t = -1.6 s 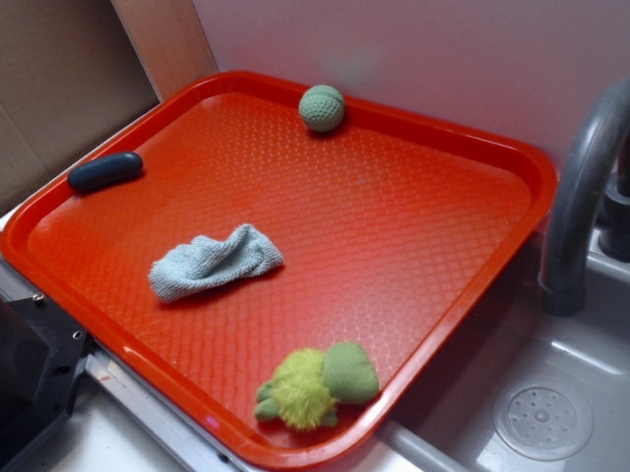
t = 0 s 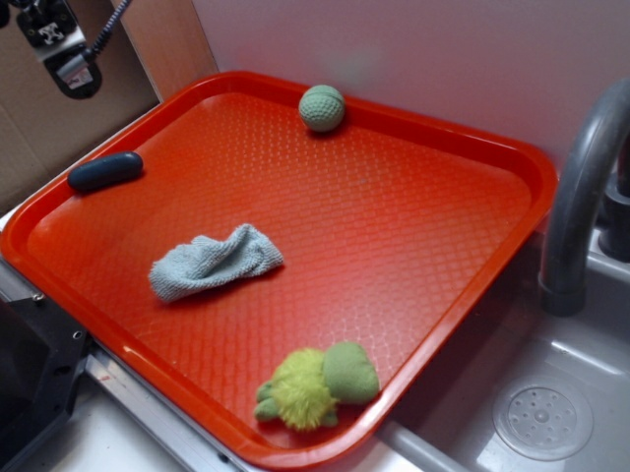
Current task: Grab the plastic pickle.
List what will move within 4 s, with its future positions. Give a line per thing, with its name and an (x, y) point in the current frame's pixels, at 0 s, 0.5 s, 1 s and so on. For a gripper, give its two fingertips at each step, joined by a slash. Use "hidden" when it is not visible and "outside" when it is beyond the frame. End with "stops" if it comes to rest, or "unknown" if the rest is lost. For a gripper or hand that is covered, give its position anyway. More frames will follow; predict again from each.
dark green plastic pickle: (105, 171) (105, 171) (105, 171) (105, 171) (106, 172) (109, 172) (116, 172) (118, 169) (121, 156)
robot's right gripper: (80, 23)/(102, 65) (105, 94)/(114, 140) (115, 132)/(120, 177) (104, 128)/(111, 173) (102, 132)/(109, 177) (124, 147)/(128, 190) (139, 155)/(140, 184) (142, 155)/(144, 183) (167, 94)/(179, 120)

